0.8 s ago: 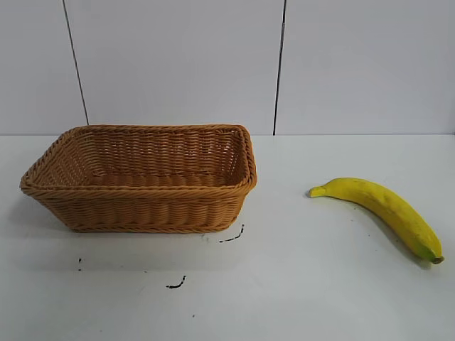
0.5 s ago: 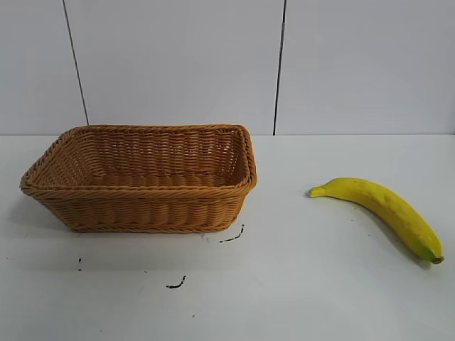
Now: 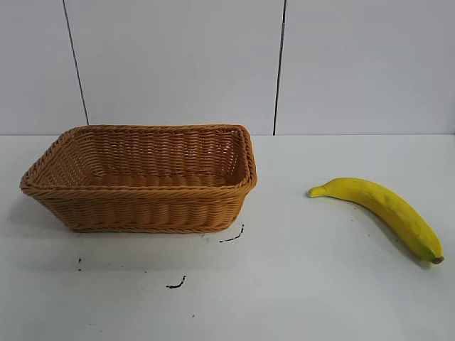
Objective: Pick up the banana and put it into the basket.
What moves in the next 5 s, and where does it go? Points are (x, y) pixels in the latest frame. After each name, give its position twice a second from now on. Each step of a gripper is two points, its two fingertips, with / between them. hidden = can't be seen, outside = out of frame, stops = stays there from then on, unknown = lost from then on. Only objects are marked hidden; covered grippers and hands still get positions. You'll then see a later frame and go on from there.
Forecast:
yellow banana: (387, 211) (387, 211) (387, 211) (387, 211) (386, 211) (384, 211) (383, 206) (394, 127) (353, 67) (251, 70) (144, 97)
black robot gripper: outside outside outside outside (366, 190)/(418, 176) (369, 205)/(410, 191) (372, 215)/(404, 201) (384, 138)/(416, 122) (344, 79)/(376, 62) (246, 83)/(275, 66) (143, 109)/(168, 92)

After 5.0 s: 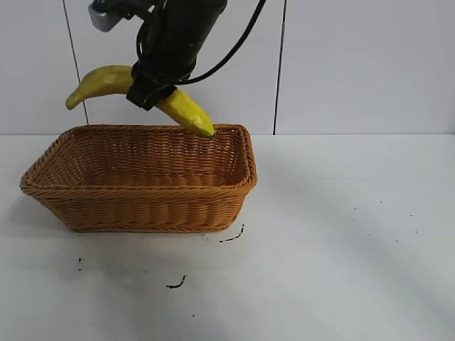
yellow banana: (144, 94) (146, 122) (149, 150) (151, 178) stops
black robot gripper: (144, 109)/(168, 92) (141, 109)/(174, 92) (139, 109)/(180, 91) (137, 109)/(186, 91) (244, 100)/(294, 95) (329, 102)/(382, 103) outside outside outside outside outside

